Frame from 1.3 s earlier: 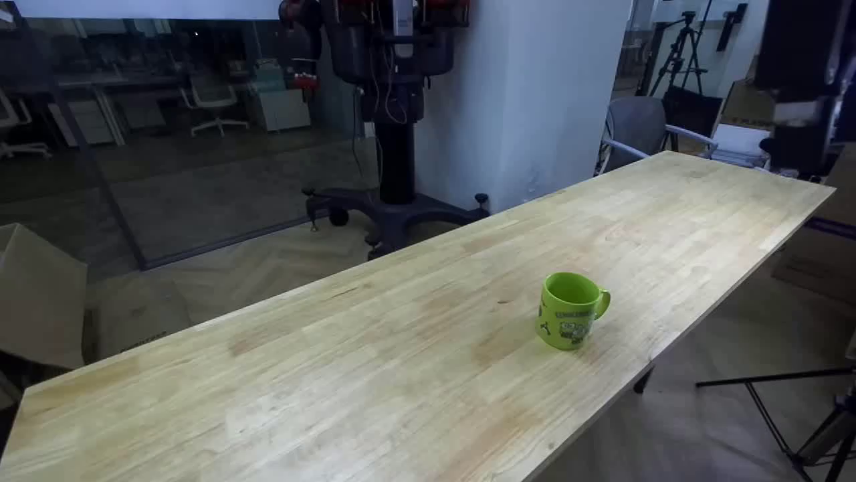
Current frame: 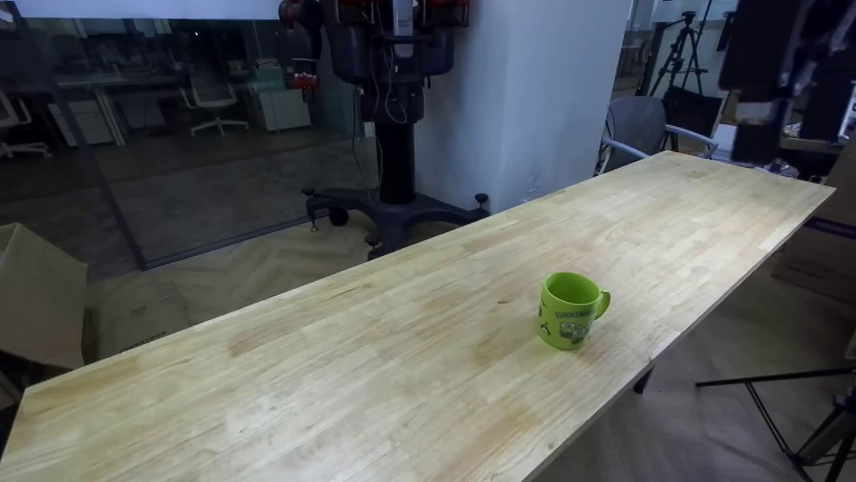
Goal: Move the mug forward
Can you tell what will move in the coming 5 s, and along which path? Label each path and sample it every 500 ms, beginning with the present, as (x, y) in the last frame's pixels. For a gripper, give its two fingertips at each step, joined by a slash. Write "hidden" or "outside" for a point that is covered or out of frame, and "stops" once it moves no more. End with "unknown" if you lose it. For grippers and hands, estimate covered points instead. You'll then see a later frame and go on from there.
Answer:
green printed mug: (570, 311) (570, 311) (570, 311) (570, 311) (570, 311) (570, 311) (570, 311) (570, 311) (570, 310) (569, 307) (551, 274)
gripper: (814, 137)/(753, 159) (691, 138)/(634, 156) (683, 148)/(634, 170) (658, 190)/(644, 220) (653, 199)/(642, 229) (621, 233)/(616, 257) (592, 247)/(586, 271) (583, 266)/(580, 289) (577, 276)/(575, 288) (572, 284)/(572, 287) (567, 261)/(566, 264)

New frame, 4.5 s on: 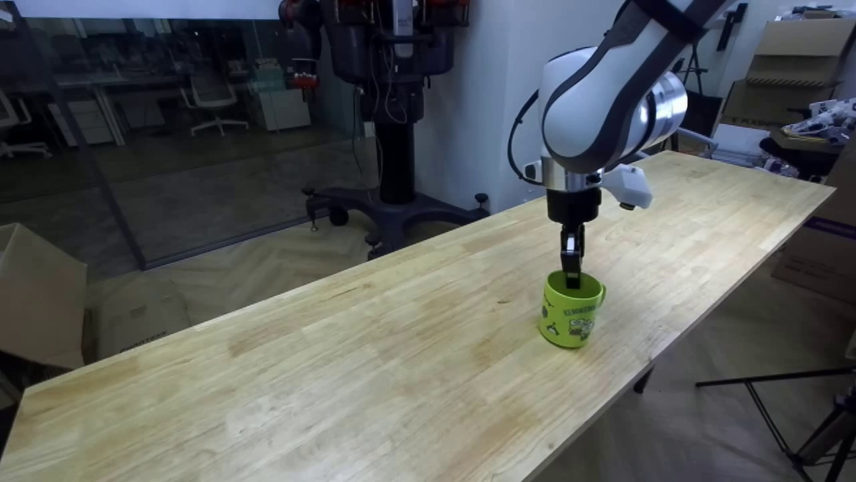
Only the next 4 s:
green printed mug: (570, 309) (552, 277) (535, 244) (517, 226) (502, 238) (491, 246) (487, 254) (486, 260) (486, 263)
gripper: (572, 284)/(572, 287) (567, 264)/(566, 267) (548, 219)/(547, 222) (522, 205)/(520, 207) (510, 221)/(508, 223) (496, 226)/(494, 228) (493, 236)/(491, 238) (492, 241)/(490, 243) (496, 235)/(486, 245)

